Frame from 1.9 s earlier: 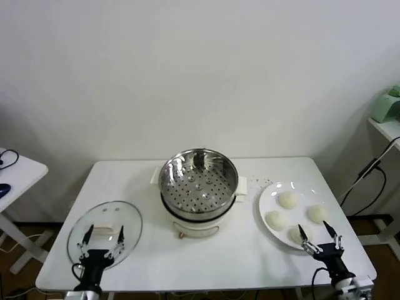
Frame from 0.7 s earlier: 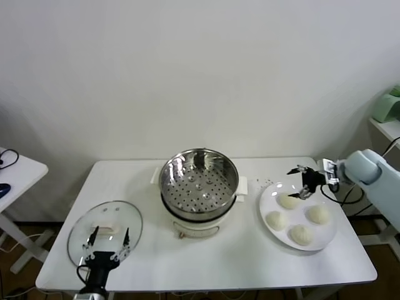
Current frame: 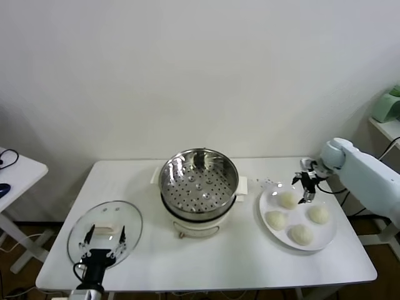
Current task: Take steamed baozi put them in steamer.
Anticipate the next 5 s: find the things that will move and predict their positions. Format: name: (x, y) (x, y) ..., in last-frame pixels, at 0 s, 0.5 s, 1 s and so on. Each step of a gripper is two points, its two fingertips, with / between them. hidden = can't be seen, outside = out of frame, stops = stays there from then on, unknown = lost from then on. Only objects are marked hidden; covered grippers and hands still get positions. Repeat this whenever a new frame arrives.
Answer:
white baozi: (288, 200) (288, 200) (288, 200) (285, 194) (272, 166) (241, 151) (224, 155) (211, 164) (201, 171) stops
robot's right gripper: (291, 188)/(297, 207) (287, 192)/(293, 211) (287, 194)/(291, 210) (283, 186)/(288, 202) (264, 153)/(273, 169) (226, 143)/(243, 155) (195, 160)/(214, 165) (191, 167)/(210, 171) (191, 171)/(210, 174) (194, 165)/(216, 169) (232, 152)/(250, 167)

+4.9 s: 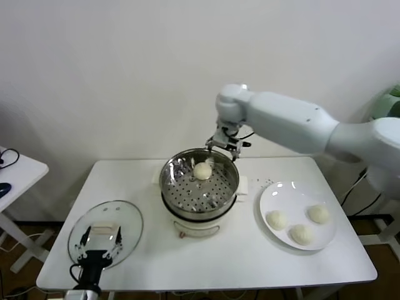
white baozi: (276, 220) (276, 220) (276, 220) (276, 220) (275, 219) (275, 218) (274, 193) (246, 155) (223, 158) (203, 171) (182, 185)
robot's left gripper: (90, 226)/(120, 226) (94, 222)/(123, 222) (91, 227)/(121, 226) (91, 230)/(120, 229) (91, 230)/(121, 229) (91, 230)/(120, 229) (94, 228)/(123, 227) (99, 225)/(128, 225) (96, 225)/(126, 225) stops
robot's right gripper: (221, 152)/(241, 165) (267, 166)/(278, 187) (278, 195)/(286, 216) (275, 209)/(282, 230) (273, 212)/(281, 232) (272, 212)/(278, 229) (271, 184)/(275, 200) (241, 143)/(242, 160) (194, 156)/(196, 173) (181, 173)/(183, 189) (180, 180)/(183, 196)

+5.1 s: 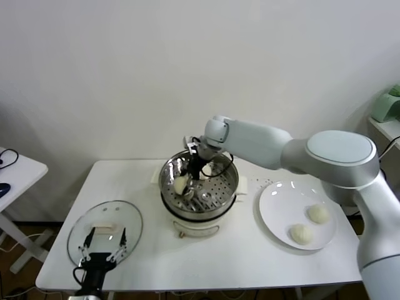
white baozi: (301, 234) (301, 234) (301, 234) (301, 234) (301, 234) (301, 234) (301, 234) (300, 234) (298, 223) (285, 193) (253, 172)
robot's right gripper: (180, 181)/(183, 197) (180, 179)/(183, 199) (197, 162)/(203, 182) (252, 173)/(260, 196) (292, 204)/(301, 227) (302, 220)/(311, 244) (298, 225)/(306, 248) (297, 227)/(304, 246) (296, 219)/(302, 238) (279, 184)/(290, 202) (242, 167)/(262, 178)

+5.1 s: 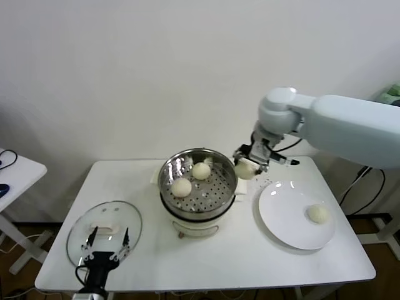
white baozi: (246, 169) (208, 179) (199, 196) (201, 200) stops
robot's left gripper: (97, 227)/(127, 228) (95, 226)/(125, 228) (97, 226)/(127, 227) (98, 228)/(128, 229) (99, 227)/(128, 229) (99, 227)/(128, 228) (98, 223)/(128, 224) (102, 217)/(131, 218) (105, 216)/(134, 217) (105, 219)/(133, 220) (105, 221)/(133, 221)
robot's right gripper: (234, 166)/(254, 175) (197, 181)/(217, 182) (188, 198)/(209, 197) (191, 204)/(211, 203) (191, 205)/(211, 204) (189, 204)/(214, 203) (195, 183)/(220, 183) (252, 156)/(271, 173) (306, 180)/(317, 202) (319, 200)/(328, 221) (315, 204)/(324, 225)

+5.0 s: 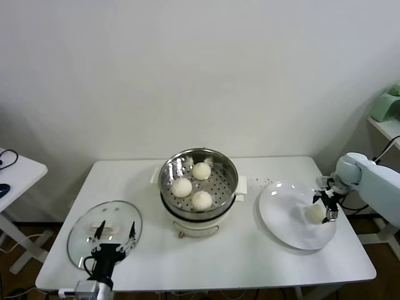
white baozi: (318, 214) (318, 214) (314, 206) (302, 190) (272, 156) (234, 155) (218, 168) (220, 177) (223, 181) stops
robot's left gripper: (105, 221)/(133, 221) (106, 220)/(135, 221) (107, 221)/(135, 221) (108, 219)/(136, 220) (113, 215)/(142, 217) (121, 210)/(150, 214) (124, 211)/(152, 214) (120, 211)/(148, 214) (121, 211)/(149, 213) (122, 211)/(150, 213) (119, 210)/(147, 212)
robot's right gripper: (315, 204)/(324, 225) (317, 206)/(325, 225) (316, 206)/(323, 223) (306, 191)/(310, 208) (277, 149)/(277, 165) (236, 148)/(236, 163) (218, 162)/(218, 177) (222, 173)/(224, 188) (224, 175)/(226, 190) (223, 171)/(225, 190) (219, 162)/(221, 182)

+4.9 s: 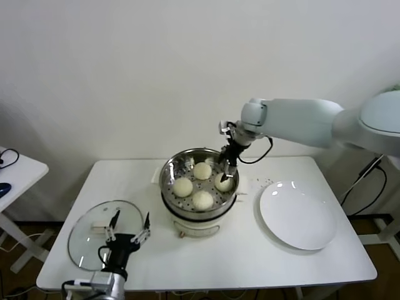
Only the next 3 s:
robot's left gripper: (120, 211)/(148, 213) (112, 209)/(141, 211) (112, 205)/(142, 208) (111, 204)/(142, 207) (106, 205)/(137, 207) (106, 202)/(135, 204) (105, 201)/(134, 203)
robot's right gripper: (219, 165)/(222, 184) (218, 156)/(219, 177) (223, 154)/(217, 176) (229, 152)/(215, 172) (272, 157)/(250, 168) (287, 190)/(263, 197) (288, 205)/(264, 210)

